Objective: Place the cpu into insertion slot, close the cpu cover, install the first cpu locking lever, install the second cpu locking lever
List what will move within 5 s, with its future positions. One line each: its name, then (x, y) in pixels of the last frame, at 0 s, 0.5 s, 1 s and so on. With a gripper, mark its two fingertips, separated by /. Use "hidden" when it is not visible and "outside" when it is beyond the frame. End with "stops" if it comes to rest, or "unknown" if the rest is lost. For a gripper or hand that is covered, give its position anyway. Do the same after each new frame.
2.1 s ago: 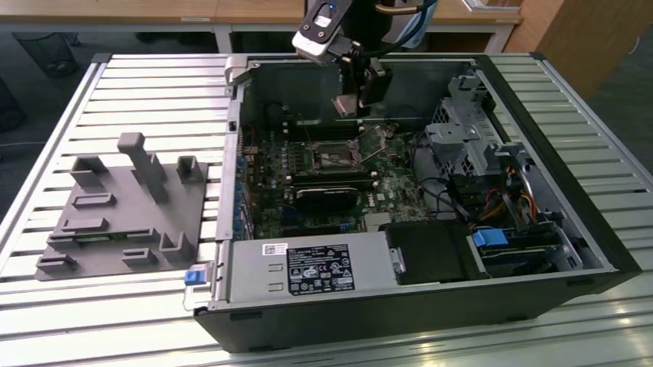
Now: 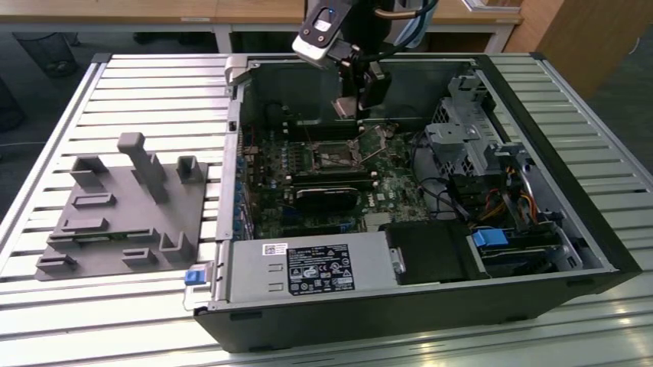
square silver CPU: (349, 106) (349, 107) (348, 109) (348, 110) (347, 112) (347, 115) (347, 117) stops
gripper: (359, 127)/(349, 108) (359, 127)/(349, 108) (359, 128)/(349, 109) (359, 129)/(348, 110) (358, 132)/(348, 113) (356, 136)/(347, 116) (356, 137)/(347, 118) stops

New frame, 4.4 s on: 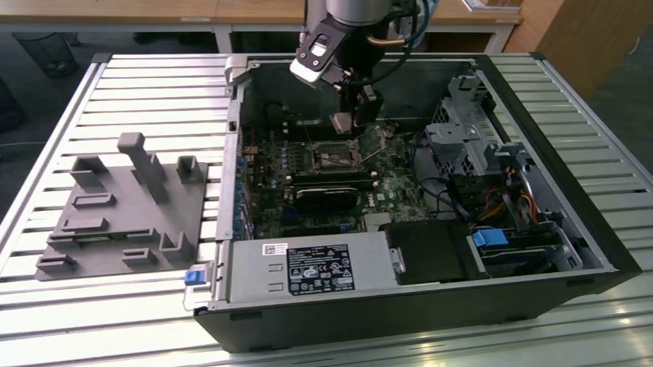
square silver CPU: (346, 121) (346, 122) (345, 123) (345, 126) (345, 128) (344, 130) stops
gripper: (355, 141)/(346, 122) (355, 141)/(346, 122) (354, 142)/(345, 123) (353, 144)/(345, 125) (352, 147)/(346, 128) (351, 149)/(347, 130) stops

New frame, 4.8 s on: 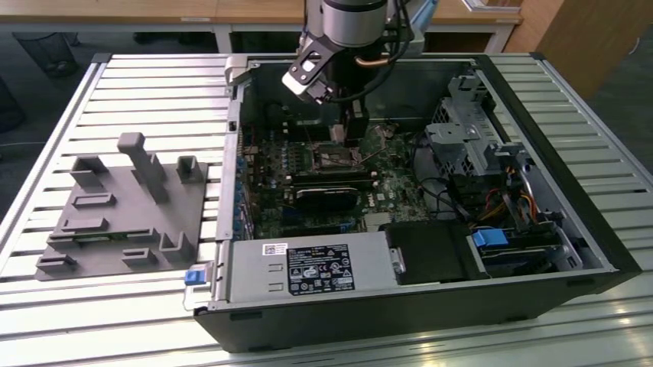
square silver CPU: (343, 134) (342, 135) (342, 137) (341, 138) (340, 140) (340, 142) (339, 143) (338, 145) stops
gripper: (350, 153)/(346, 133) (349, 154)/(346, 134) (348, 156)/(345, 137) (347, 157)/(343, 138) (347, 158)/(343, 139) (346, 160)/(342, 141) (345, 161)/(341, 143) (344, 162)/(340, 144) stops

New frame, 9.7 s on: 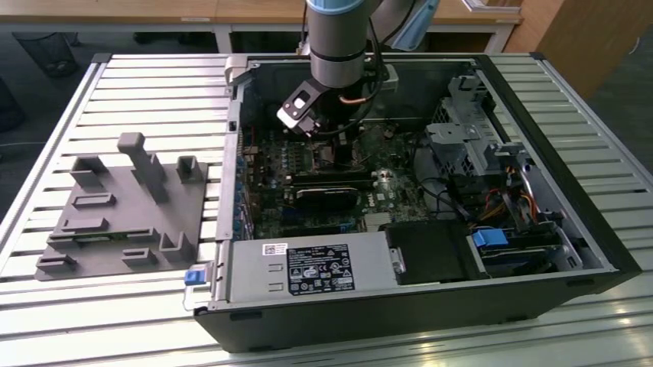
gripper: (338, 172)/(334, 151) (338, 171)/(334, 151) (339, 169)/(335, 149) (339, 167)/(335, 146) (339, 165)/(335, 147) (338, 161)/(336, 152) (337, 157)/(337, 155) stops

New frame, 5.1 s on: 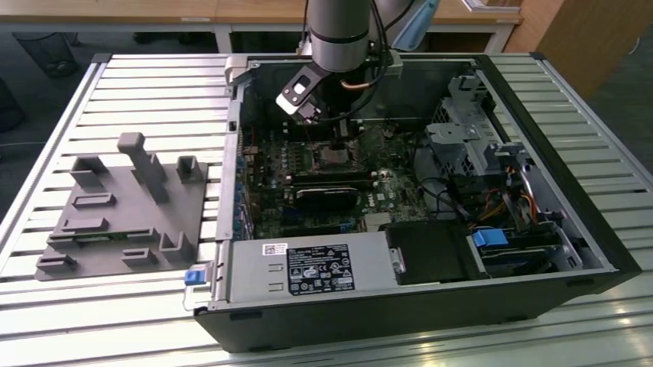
gripper: (337, 154)/(337, 154) (338, 152)/(338, 151) (338, 150)/(338, 150) (338, 149)/(338, 148) (338, 149)/(338, 149) (338, 150)/(338, 149) (339, 148)/(339, 147) (339, 143)/(339, 143) (343, 143)/(343, 142) stops

